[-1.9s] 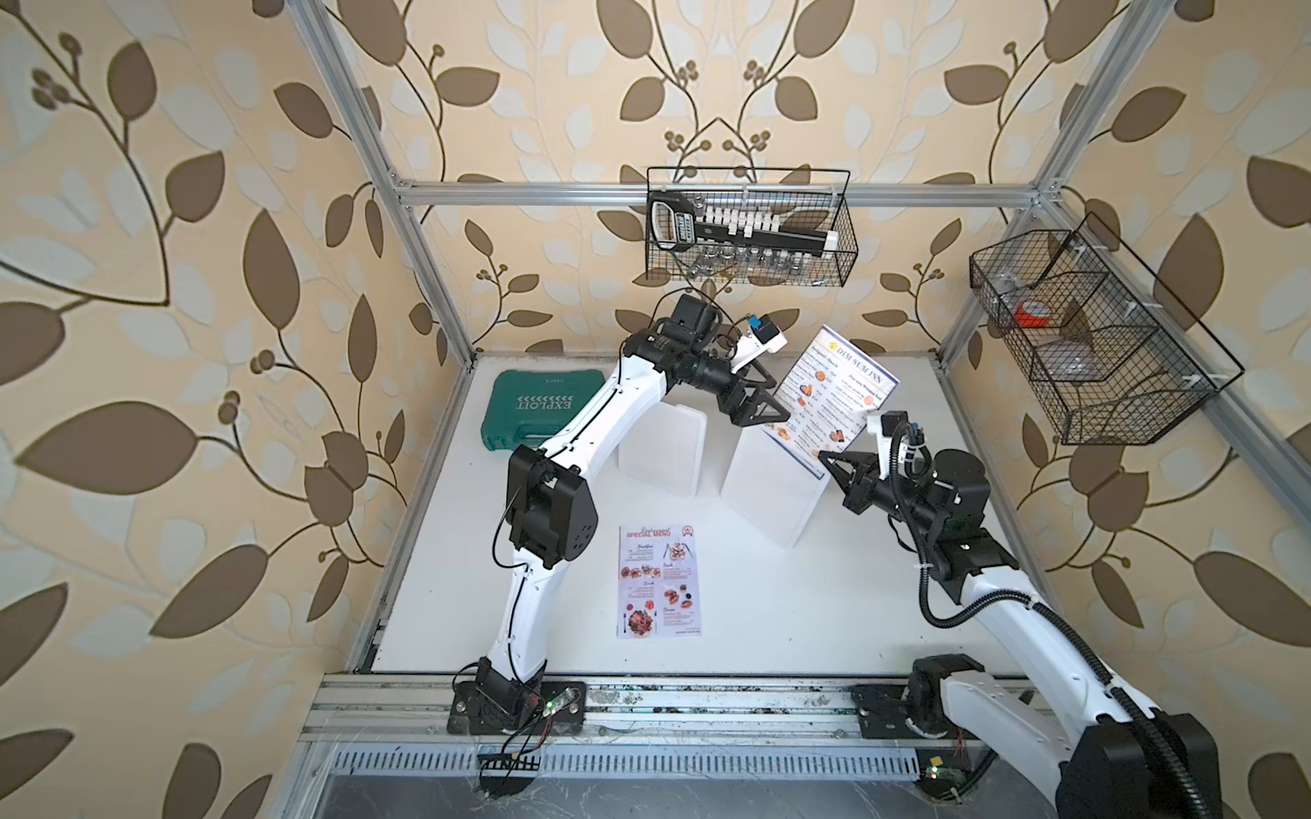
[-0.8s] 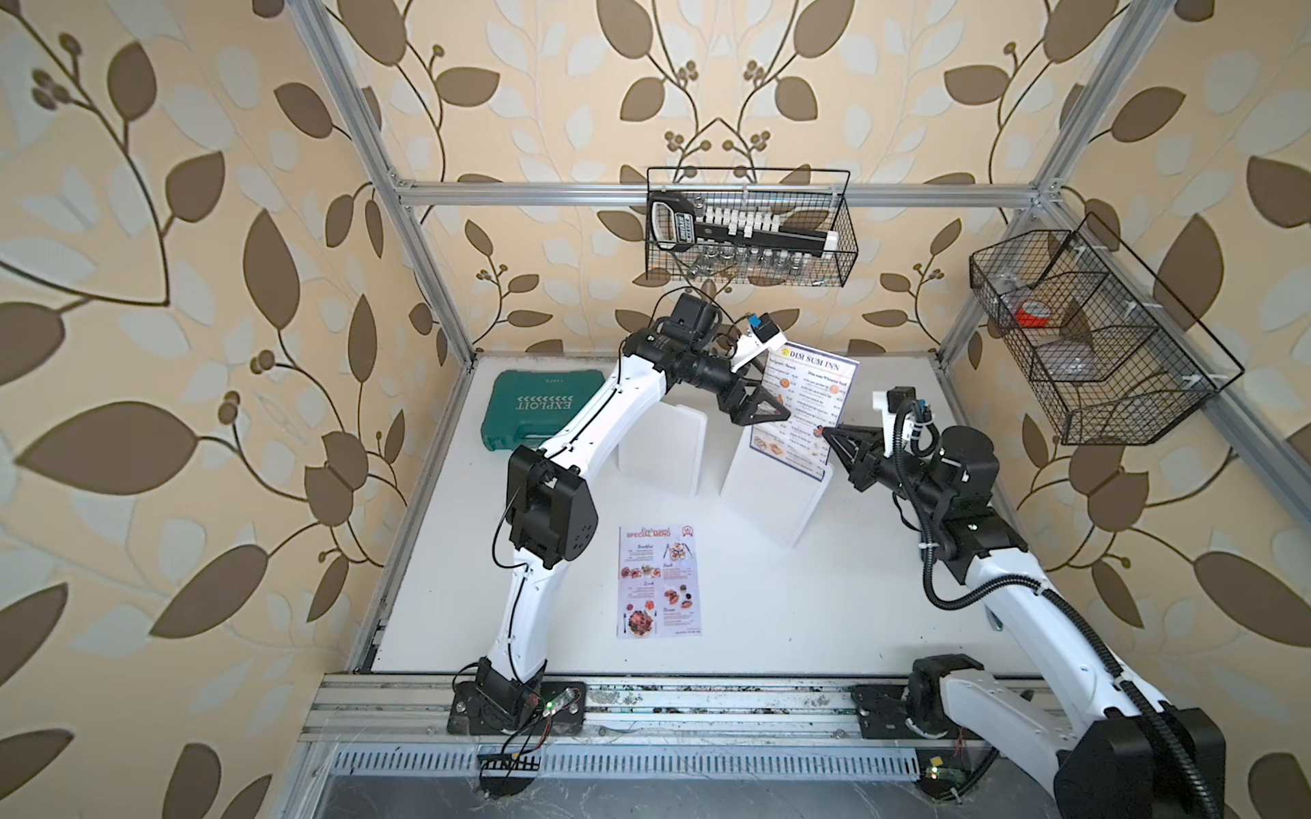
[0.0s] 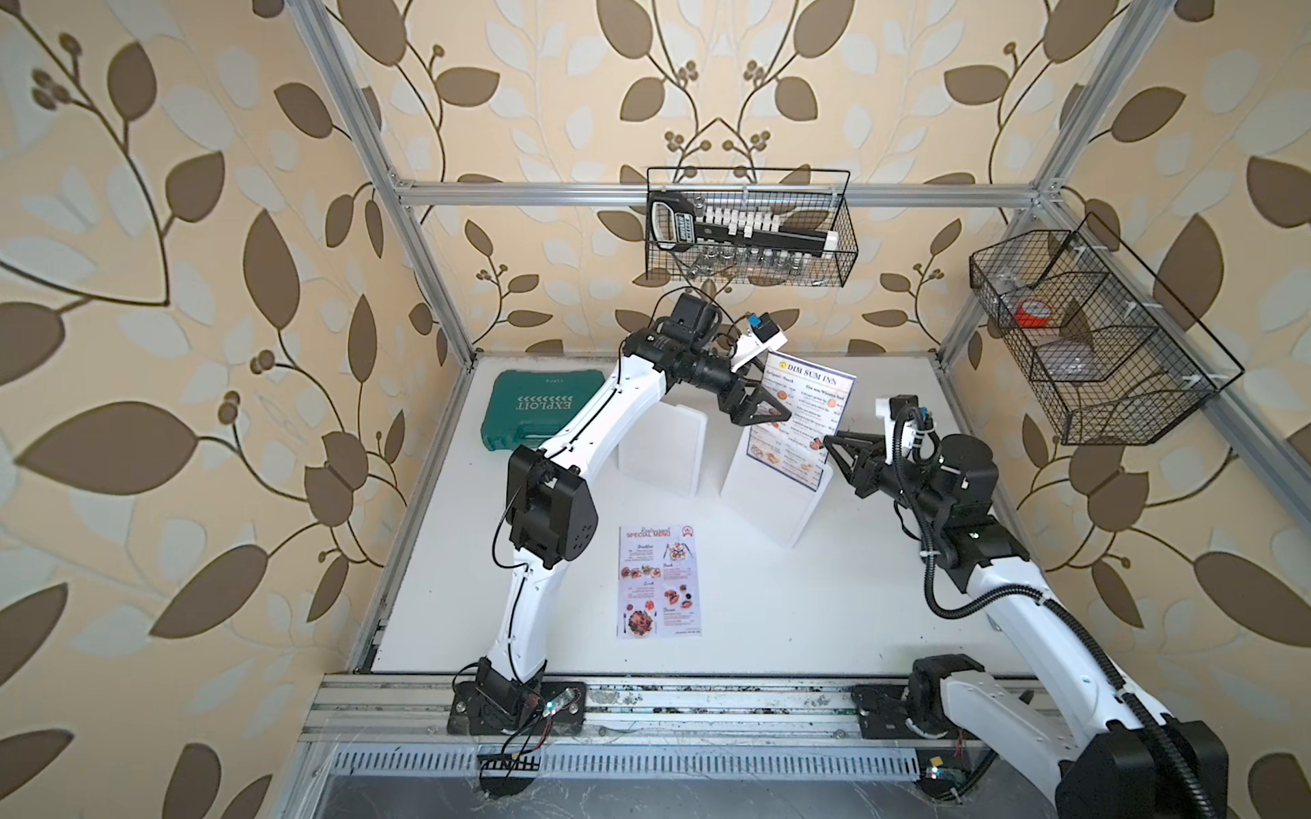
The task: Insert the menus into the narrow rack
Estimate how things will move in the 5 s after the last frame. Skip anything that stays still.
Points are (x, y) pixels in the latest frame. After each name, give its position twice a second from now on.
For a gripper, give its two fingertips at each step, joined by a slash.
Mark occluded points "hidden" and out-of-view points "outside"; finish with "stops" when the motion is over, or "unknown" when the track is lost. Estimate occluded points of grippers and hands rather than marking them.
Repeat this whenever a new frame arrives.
dim sum menu sheet: (799, 418) (795, 422) (799, 420) (796, 434) (793, 448) (791, 448) (791, 448) (787, 461) (781, 477) stops
robot's left gripper: (779, 385)/(790, 416) (781, 385)/(791, 416) (781, 385)/(791, 416) (780, 387)/(790, 418) (774, 394)/(787, 423) (766, 385)/(783, 418) (762, 387)/(780, 420) (761, 387)/(779, 421) (758, 387)/(777, 421) (711, 398)/(747, 426) (635, 449)/(685, 463)
robot's right gripper: (825, 439)/(836, 435) (832, 405)/(836, 403) (838, 410)/(839, 410) (834, 444)/(838, 442) (842, 403)/(858, 399) (826, 381)/(829, 381) (826, 396)/(828, 395) (826, 419)/(828, 419) (819, 452)/(821, 452) (823, 455)/(835, 453) (784, 490)/(800, 483)

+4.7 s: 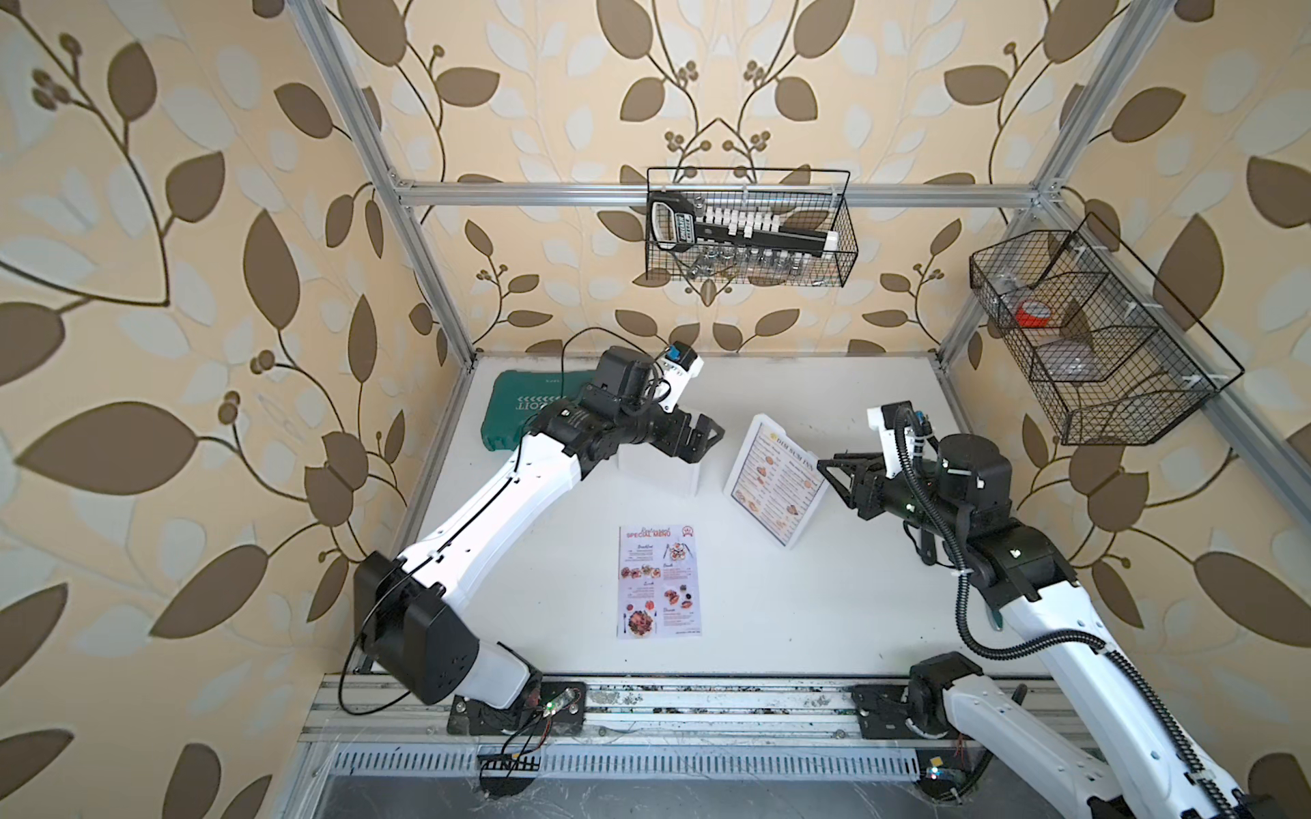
robot's left gripper: (679, 409)/(722, 433) (619, 489)/(670, 494) (605, 548)/(655, 540) (609, 568)/(655, 556) (618, 573)/(657, 563) (619, 580)/(651, 572) (637, 575)/(662, 568) (640, 576)/(662, 570) (640, 578)/(661, 573) (632, 576)/(659, 569) (602, 588)/(643, 576)
robot's right gripper: (818, 464)/(833, 459) (766, 513)/(781, 506) (714, 572)/(736, 563) (696, 580)/(724, 577) (683, 569)/(711, 568) (674, 566)/(701, 565) (666, 564)/(692, 565) stops

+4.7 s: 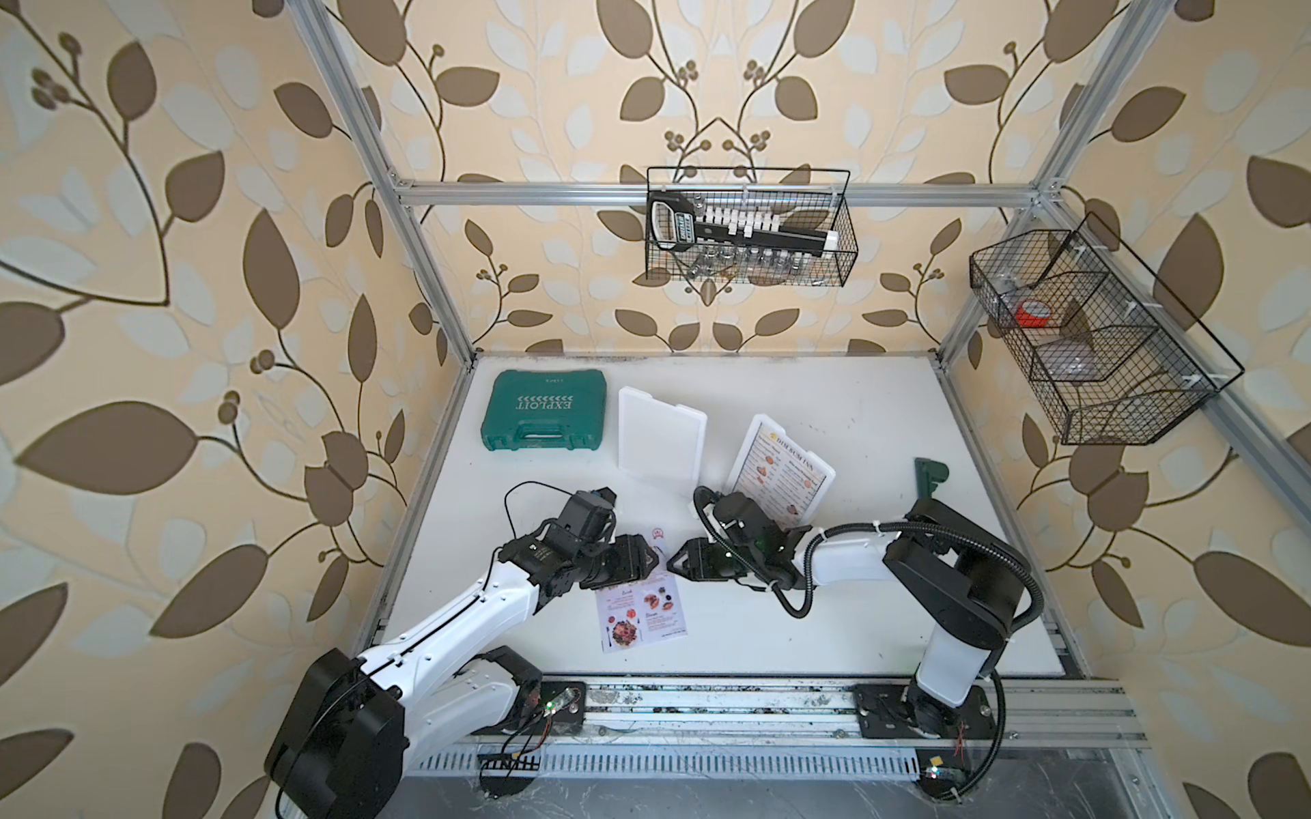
pink special menu sheet: (635, 588) (635, 588) (643, 586) (647, 575) (649, 577) (662, 559) (685, 494) (700, 459) stops
robot's left gripper: (626, 568)/(656, 561) (591, 595)/(637, 582) (604, 591)/(639, 580) (618, 584)/(647, 575) (616, 586)/(646, 577) (611, 572)/(647, 562) (628, 495)/(666, 488) (655, 459)/(686, 457) (665, 455)/(692, 454) (671, 452)/(688, 451) (671, 450)/(681, 450)
robot's right gripper: (669, 566)/(684, 567) (667, 567)/(690, 566) (658, 568)/(682, 567) (651, 568)/(675, 567) (658, 572)/(671, 571) (670, 562)/(679, 562) (691, 498)/(699, 497) (713, 453)/(722, 450) stops

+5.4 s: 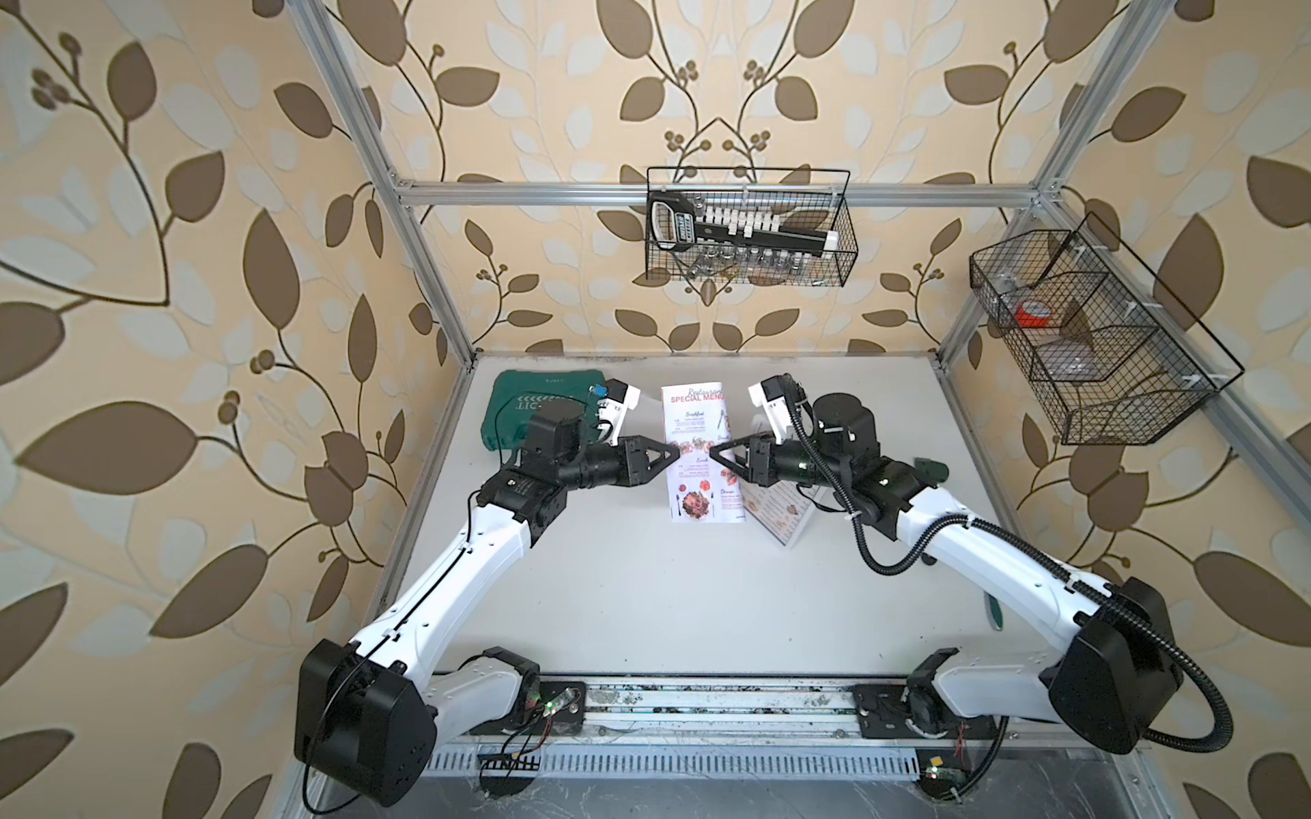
pink special menu sheet: (701, 452) (701, 454) (703, 412) (706, 394) (708, 412) (715, 409) (726, 394) (722, 373) (712, 352) (709, 343) (698, 340)
robot's left gripper: (670, 452)/(678, 452) (674, 452)/(675, 452) (679, 409)/(680, 409) (690, 402)/(691, 403) (687, 416)/(688, 418) (691, 415)/(692, 416) (691, 400)/(691, 401) (685, 373)/(686, 374) (675, 349)/(676, 350) (674, 338)/(674, 339) (664, 327)/(667, 332)
robot's right gripper: (711, 451)/(720, 449) (710, 452)/(719, 450) (718, 443)/(736, 439) (748, 429)/(761, 416) (742, 434)/(746, 418) (742, 427)/(743, 414) (748, 413)/(750, 404) (749, 376)/(753, 371) (735, 357)/(738, 355) (727, 347)/(727, 347) (715, 347)/(715, 347)

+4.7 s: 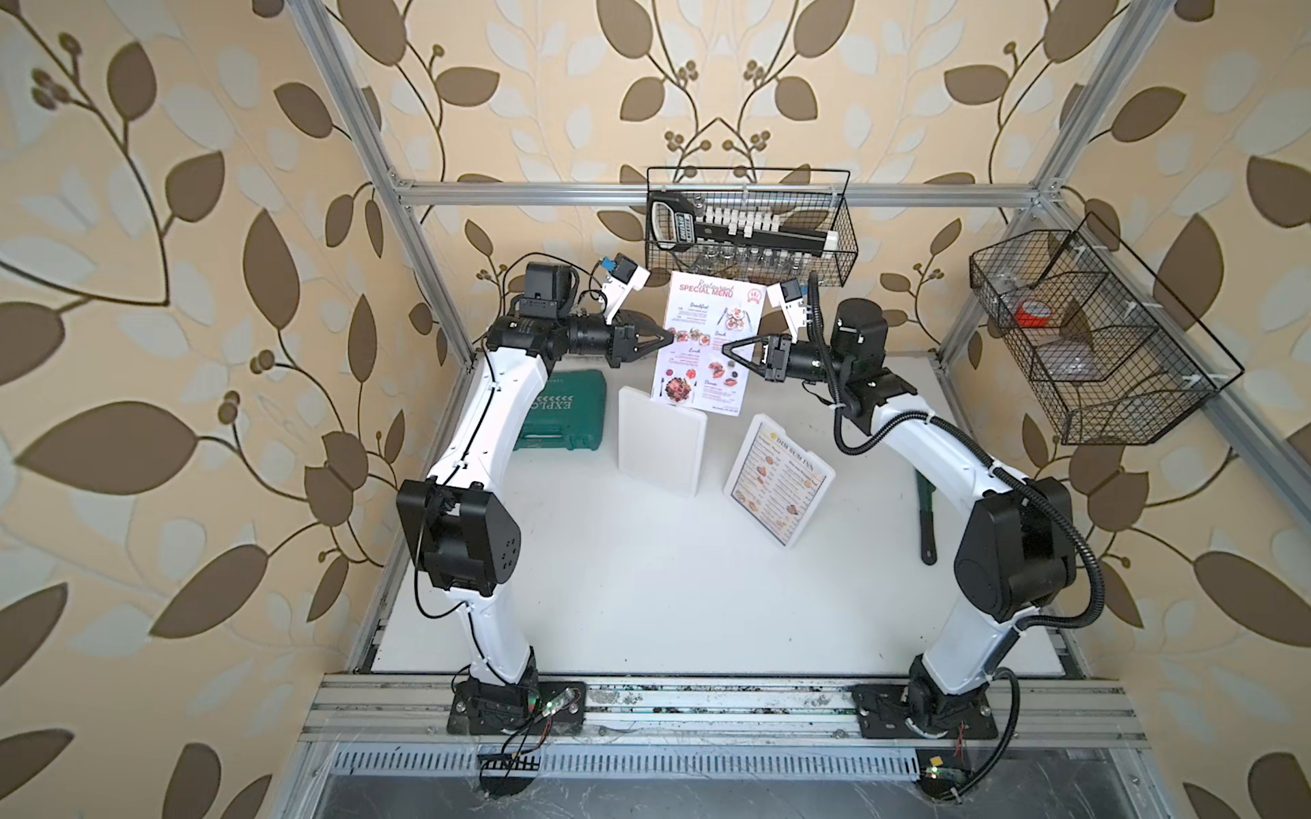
pink special menu sheet: (707, 342) (694, 339) (680, 337) (668, 336) (660, 334) stops
robot's left gripper: (670, 336)/(671, 337) (662, 325)/(666, 330) (654, 318)/(658, 322) (644, 316)/(647, 320) (643, 319)/(647, 323) (643, 319)/(647, 323) (641, 320)/(645, 323) (634, 322)/(637, 326) stops
robot's right gripper: (725, 347)/(725, 347) (707, 348)/(708, 347) (697, 337)/(698, 337) (681, 344)/(682, 344) (674, 342)/(675, 341) stops

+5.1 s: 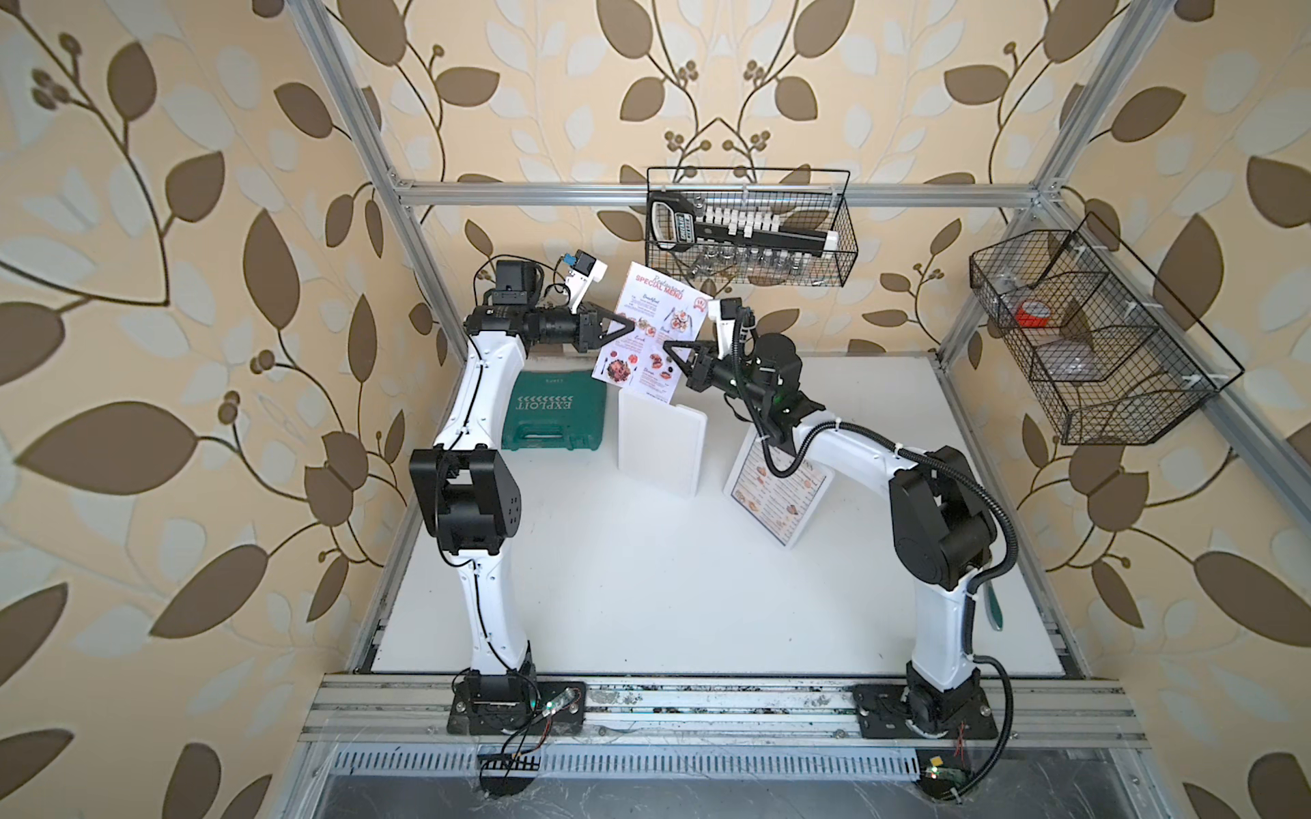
pink special menu sheet: (651, 334) (651, 334) (651, 334) (651, 335) (652, 336) (657, 339) (660, 342) (666, 345) (674, 350) (674, 358) (672, 367)
robot's right gripper: (666, 343)/(667, 342) (666, 345)/(667, 345) (667, 345)/(668, 345) (664, 346)/(664, 346) (666, 348)/(666, 348) (671, 351)/(672, 351) (672, 353)/(672, 353) (677, 361)/(678, 361) (689, 358)/(690, 357) (686, 366)/(686, 366) (682, 377)/(683, 377)

